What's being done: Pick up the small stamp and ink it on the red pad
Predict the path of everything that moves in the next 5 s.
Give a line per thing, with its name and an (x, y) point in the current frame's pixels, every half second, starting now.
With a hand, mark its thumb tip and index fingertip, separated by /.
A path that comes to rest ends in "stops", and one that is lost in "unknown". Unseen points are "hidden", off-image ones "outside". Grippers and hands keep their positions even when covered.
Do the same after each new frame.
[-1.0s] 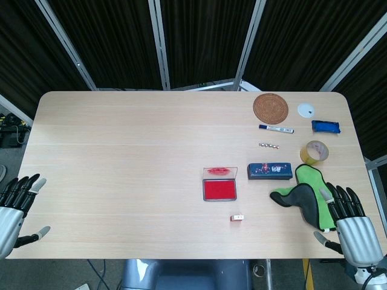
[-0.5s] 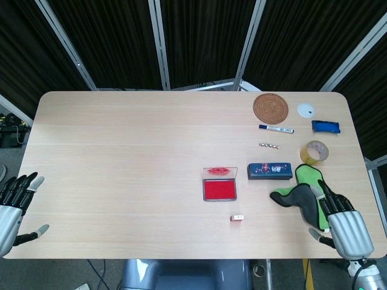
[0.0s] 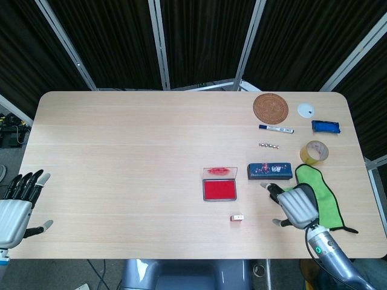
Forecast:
small white and red stamp: (237, 218) (237, 218) (237, 218) (237, 218) (238, 217) (236, 205) (228, 192) (222, 190) (220, 191) stops
right robot hand: (273, 221)/(261, 184) (251, 223)/(241, 198) (241, 227)/(232, 206) (240, 223)/(234, 210) (239, 221)/(235, 212) (236, 208)/(233, 200) (229, 196)/(226, 187) (223, 193)/(220, 185) (221, 195)/(219, 187) (222, 195)/(220, 188) (223, 197)/(220, 190)

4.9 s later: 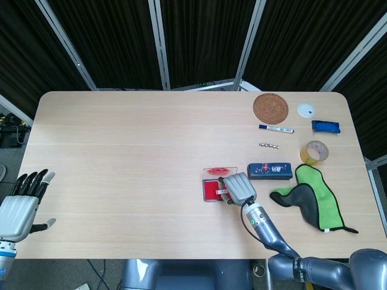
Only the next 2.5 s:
small white and red stamp: (222, 192) (222, 201) (226, 211) stops
right robot hand: (223, 195)/(220, 188) (223, 204)/(221, 196) (228, 214)/(224, 207) (230, 216)/(224, 205) (239, 212)/(232, 197) (245, 210)/(236, 192)

